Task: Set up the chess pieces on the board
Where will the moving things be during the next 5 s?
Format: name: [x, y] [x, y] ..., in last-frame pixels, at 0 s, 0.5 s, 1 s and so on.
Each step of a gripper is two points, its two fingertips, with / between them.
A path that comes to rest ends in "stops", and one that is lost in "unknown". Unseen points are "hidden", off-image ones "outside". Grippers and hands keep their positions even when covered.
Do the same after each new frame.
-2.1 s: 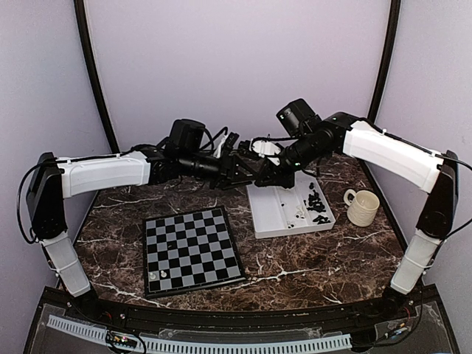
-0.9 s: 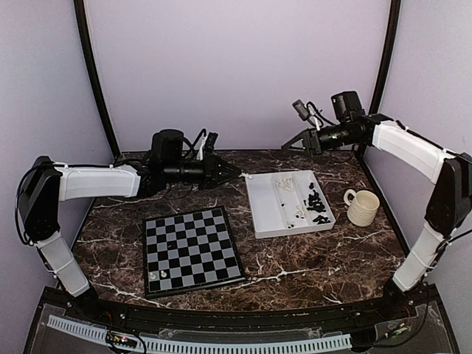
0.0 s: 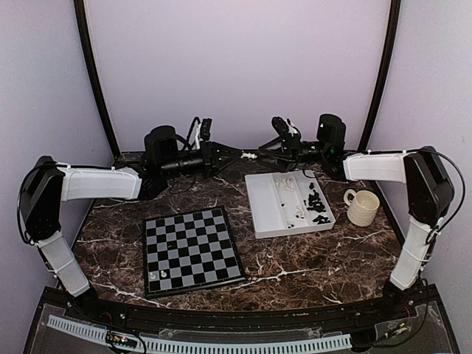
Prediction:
tall white chess piece: [249, 156] [249, 156] [249, 156] [243, 156] [227, 194] [209, 232] [191, 267] hidden hidden hidden hidden
robot's left gripper: [239, 157]/[241, 154] [240, 158]/[241, 155] [240, 157]/[241, 154] [231, 165]/[236, 158] [163, 151]/[174, 148] [145, 155]/[158, 155] [141, 151]/[154, 151] stops
robot's right gripper: [260, 151]/[257, 161] [255, 154]/[253, 161] [253, 157]/[252, 160] [250, 152]/[250, 153] [234, 184]/[235, 182] [208, 241]/[207, 238] [194, 265]/[192, 261] [194, 270]/[192, 266] [195, 273]/[194, 269] [195, 279]/[192, 271] [189, 279]/[188, 275]

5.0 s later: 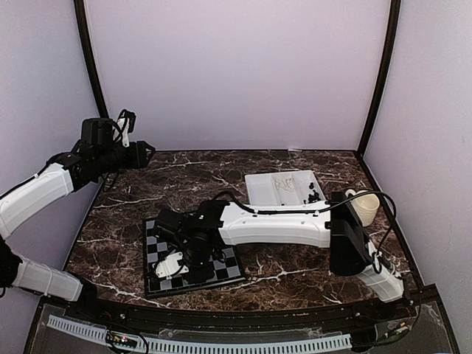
robot's left gripper: [141, 151]/[154, 150] [141, 151]/[154, 151] [141, 151]/[155, 151] [159, 156]/[169, 157] [188, 165]/[197, 167] [193, 159]/[202, 161] stops
robot's right gripper: [189, 280]/[188, 275] [189, 281]/[187, 275] [195, 283]/[190, 269] [254, 198]/[256, 187] [288, 196]/[291, 191] [296, 210]/[299, 204] [284, 203]/[289, 194] [283, 203]/[287, 196] [286, 199]/[290, 193] [280, 199]/[285, 194] [282, 196]/[288, 191]

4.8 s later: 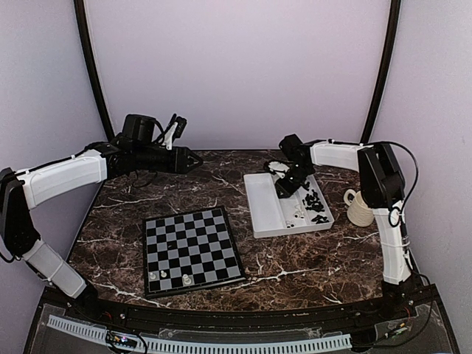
white chess piece: hidden hidden hidden [281, 191] [265, 174] [262, 174] [260, 175] [257, 185] [231, 231] [207, 260] [209, 273]
robot's left gripper: [193, 162]/[202, 162] [194, 162]/[203, 162] [194, 162]/[203, 163] [209, 168]/[218, 168] [244, 169]/[250, 167] [254, 172]/[258, 169] [257, 174]/[259, 172] [253, 179]/[254, 179] [228, 231]/[230, 233] [207, 256]/[209, 259] [209, 269]/[210, 272]
robot's right gripper: [280, 196]/[285, 192] [285, 194]/[289, 191] [287, 194]/[290, 192] [287, 183]/[290, 180] [268, 178]/[270, 174] [263, 178]/[265, 174] [262, 178]/[264, 174] [275, 188]/[277, 179] [309, 204]/[314, 196] stops

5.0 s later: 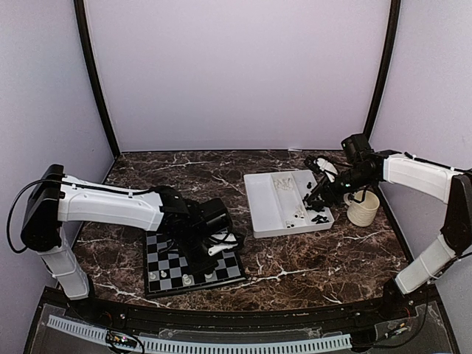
white chess piece: [281, 184] [281, 184] [281, 184] [281, 184] [281, 184] [281, 184] [282, 185] [283, 186] [277, 184] [269, 183] [265, 181]
white chess piece: [288, 184] [288, 184] [288, 184] [288, 184] [288, 184] hidden hidden hidden hidden [275, 185] [275, 187]
robot's left gripper: [209, 269]/[210, 272] [211, 270]/[212, 274] [209, 268]/[213, 279] [217, 195]/[229, 207] [230, 181]/[243, 186] [230, 186]/[243, 190] [229, 190]/[242, 194] [229, 189]/[242, 193] [241, 186]/[253, 188] [254, 185]/[261, 180] [262, 184]/[265, 179]
robot's right gripper: [308, 201]/[313, 193] [307, 202]/[313, 194] [307, 201]/[313, 192] [303, 191]/[307, 186] [288, 185]/[292, 180] [287, 191]/[290, 186] [287, 195]/[291, 189] [289, 191]/[290, 189] [293, 174]/[294, 173] [278, 185]/[279, 184] [277, 186]/[277, 185]

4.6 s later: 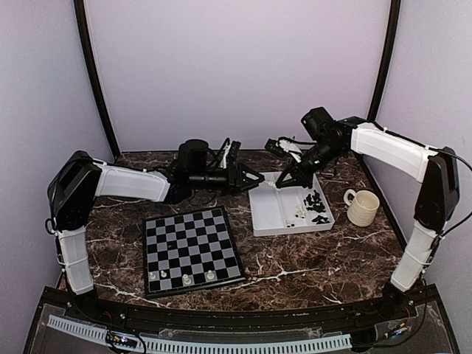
white chess piece: [267, 182] [264, 181] [261, 180] [227, 174] [187, 235] hidden hidden hidden hidden hidden hidden
white chess piece: [275, 185] [275, 187] [275, 190] [284, 195] [292, 202] [294, 205] stops
robot's left gripper: [258, 184]/[263, 179] [263, 183]/[266, 179] [264, 180]/[265, 178] [229, 170]/[231, 170] [180, 224]/[182, 225] [167, 275]/[169, 277] [172, 278]/[175, 279] [175, 280]/[177, 281] [174, 276]/[176, 277] [174, 270]/[177, 271] [171, 269]/[180, 274]
robot's right gripper: [278, 185]/[278, 184] [276, 185]/[277, 184] [276, 186]/[277, 185] [286, 194]/[286, 194] [295, 201]/[295, 200] [295, 204]/[296, 203] stops

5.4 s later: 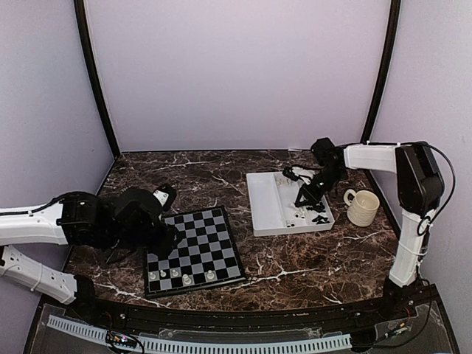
white chess piece: [294, 205] [277, 196] [271, 200] [270, 199] [271, 198] [271, 193] [271, 184] [271, 176] [271, 171] [266, 179] [236, 227]
robot's left gripper: [166, 231]/[181, 237] [211, 203]/[224, 205] [254, 201]/[261, 197] [264, 198]/[268, 194] [268, 198]/[270, 195] [267, 190]/[268, 187] [266, 171]/[266, 168] [268, 171]/[268, 168] [269, 171]/[269, 167] [234, 157]/[239, 151] [149, 144]/[162, 139]
robot's right gripper: [297, 204]/[297, 204] [280, 196]/[280, 195] [274, 200]/[274, 199] [273, 199]/[274, 198] [273, 199]/[274, 197] [286, 178]/[288, 171] [278, 176]/[279, 169] [274, 177]/[274, 172] [274, 173]/[274, 172] [272, 179]/[272, 177] [238, 236]/[238, 234]

